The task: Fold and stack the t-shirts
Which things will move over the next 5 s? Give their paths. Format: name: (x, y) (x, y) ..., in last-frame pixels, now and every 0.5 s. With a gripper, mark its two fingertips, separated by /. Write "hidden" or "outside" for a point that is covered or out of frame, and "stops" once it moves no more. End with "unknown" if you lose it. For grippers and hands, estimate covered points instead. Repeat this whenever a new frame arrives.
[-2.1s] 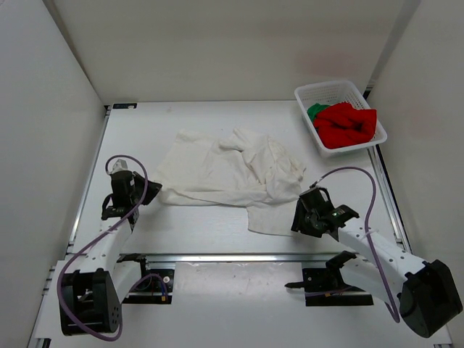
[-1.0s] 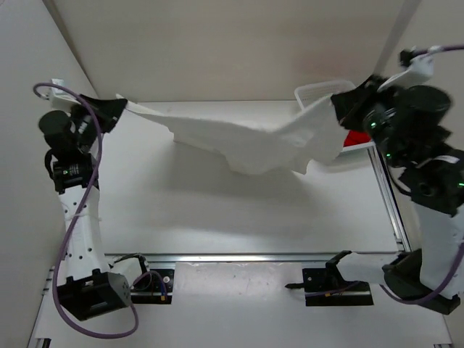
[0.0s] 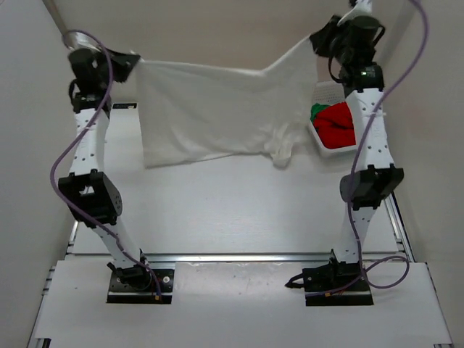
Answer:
white t-shirt: (226, 109) (228, 92) (217, 157) (216, 167) (213, 163) (209, 158) (206, 154) stops
robot's left gripper: (138, 57)/(138, 57) (98, 75)/(98, 75) (135, 186)/(135, 186) (137, 190)/(137, 190) (136, 185)/(136, 185) (133, 172)/(133, 172) (129, 168)/(131, 162) (136, 200)/(139, 192) (139, 194)/(140, 189) (138, 190)/(140, 183) (137, 193)/(138, 190)
robot's right gripper: (310, 36)/(312, 36) (328, 76)/(331, 76) (303, 198)/(305, 199) (299, 215)/(301, 215) (282, 157)/(284, 158) (266, 127)/(268, 127) (271, 124)/(279, 126) (292, 169)/(300, 173) (286, 161)/(294, 167) (285, 159)/(293, 166) (285, 163)/(293, 169)

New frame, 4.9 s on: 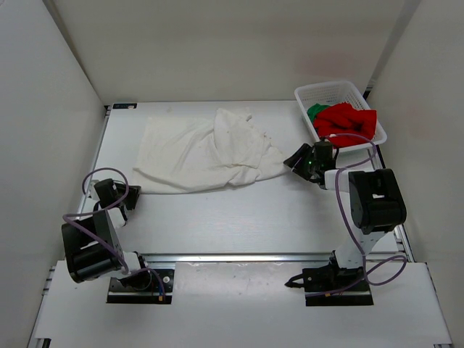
white t-shirt: (205, 153) (205, 153) (219, 153) (224, 132) (222, 149) (241, 68) (220, 146) (222, 160) (223, 174) stops
robot's left gripper: (137, 194)/(138, 188) (137, 187)/(137, 187) (133, 145)/(133, 145) (99, 86)/(99, 86) (143, 112)/(143, 112) (127, 47)/(127, 47) (138, 155)/(138, 155) (138, 192)/(138, 192) (130, 213)/(132, 208) (159, 193)/(159, 192) (198, 210)/(198, 210)
robot's right gripper: (284, 162)/(293, 169) (287, 162)/(289, 164) (303, 157)/(305, 158) (353, 61)/(356, 62) (305, 81)/(307, 81) (355, 19)/(356, 20) (294, 156)/(296, 157) (305, 204)/(306, 205) (307, 217)/(308, 219) (300, 201)/(302, 202) (261, 209)/(262, 209)

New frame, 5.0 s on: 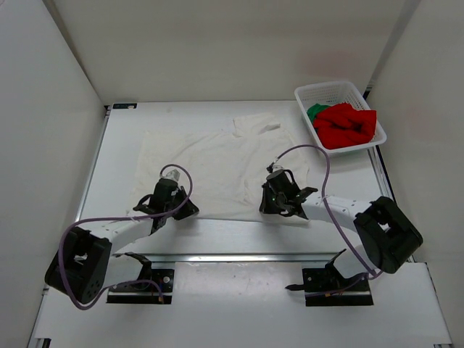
robot's left gripper: (197, 209)/(197, 209) (188, 219)/(188, 219) (187, 172)/(187, 172) (150, 135)/(151, 133) (142, 143)/(146, 138) (145, 137)/(148, 135) (144, 139)/(144, 139) (142, 131)/(142, 131) (149, 131)/(149, 131) stops
robot's right gripper: (260, 209)/(262, 209) (266, 224)/(268, 224) (269, 188)/(271, 188) (267, 203)/(269, 203) (265, 205)/(266, 205) (262, 205)/(264, 205) (264, 169)/(271, 169) (272, 114)/(280, 116) (272, 120)/(281, 122) (266, 117)/(273, 120) (266, 117)/(268, 117)

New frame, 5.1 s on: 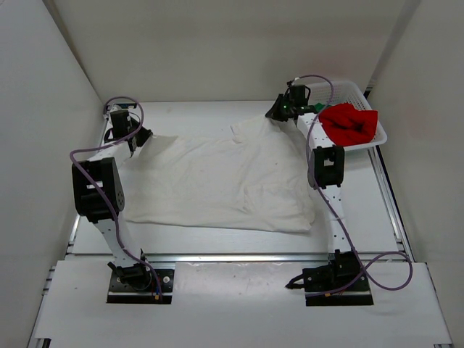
white t-shirt: (221, 179) (221, 182) (221, 189) (221, 195) (220, 198) stops
robot's left gripper: (151, 133)/(151, 133) (144, 142)/(144, 142) (141, 149)/(141, 149) (132, 152)/(132, 152) (129, 173)/(129, 173) (130, 172)/(130, 171) (170, 181)/(170, 181) (166, 189)/(166, 189) (157, 189)/(157, 189) (179, 181)/(179, 181) (170, 196)/(170, 196)
robot's right gripper: (266, 115)/(268, 116) (277, 120)/(278, 120) (292, 147)/(294, 147) (292, 168)/(294, 168) (293, 202)/(296, 202) (296, 203)/(300, 204) (258, 180)/(266, 179) (256, 181)/(264, 179) (259, 182)/(262, 182) (254, 199)/(256, 198) (258, 189)/(263, 188)

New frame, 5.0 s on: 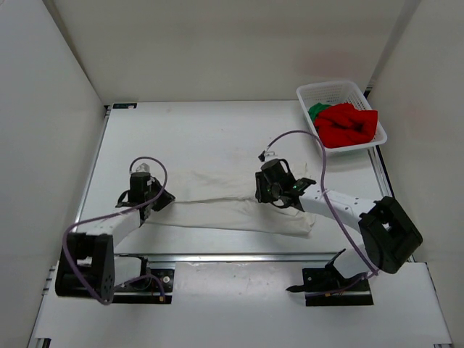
robot's left gripper: (173, 197)/(173, 197) (167, 187)/(167, 187) (155, 197)/(155, 197) (157, 181)/(157, 181) (148, 192)/(148, 192) (143, 192)/(143, 192) (136, 179)/(138, 177) (138, 182)/(140, 180) (139, 183)/(140, 183) (138, 184)/(138, 184) (128, 203)/(130, 200)
robot's right gripper: (257, 195)/(261, 194) (255, 176)/(261, 175) (255, 182)/(262, 181) (256, 182)/(261, 181) (260, 184)/(262, 184) (261, 193)/(263, 192) (258, 195)/(260, 195) (257, 195)/(258, 195) (257, 198)/(258, 198) (256, 199)/(258, 198) (257, 211)/(259, 211)

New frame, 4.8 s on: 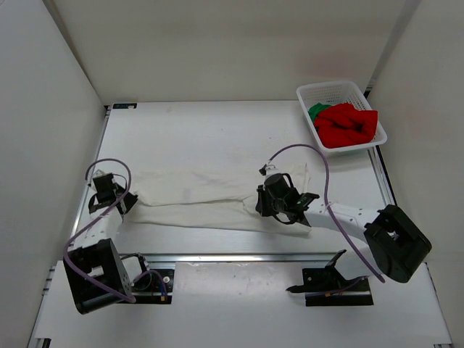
white t-shirt: (220, 199) (220, 199) (220, 199) (220, 199) (220, 199) (220, 200) (221, 200) (215, 186) (204, 161) stops
robot's left gripper: (132, 200)/(133, 199) (157, 182)/(159, 180) (209, 199)/(211, 198) (213, 211)/(214, 211) (215, 209)/(216, 209) (216, 197)/(217, 197) (192, 199)/(193, 198) (200, 188)/(203, 186) (203, 205)/(208, 203) (196, 199)/(201, 198) (191, 196)/(196, 194)
robot's right gripper: (256, 208)/(258, 208) (249, 218)/(252, 217) (256, 213)/(261, 212) (252, 219)/(255, 217) (242, 219)/(245, 218) (261, 207)/(263, 207) (275, 219)/(279, 220) (263, 180)/(265, 180) (244, 131)/(248, 131) (226, 184)/(233, 182) (207, 189)/(209, 189)

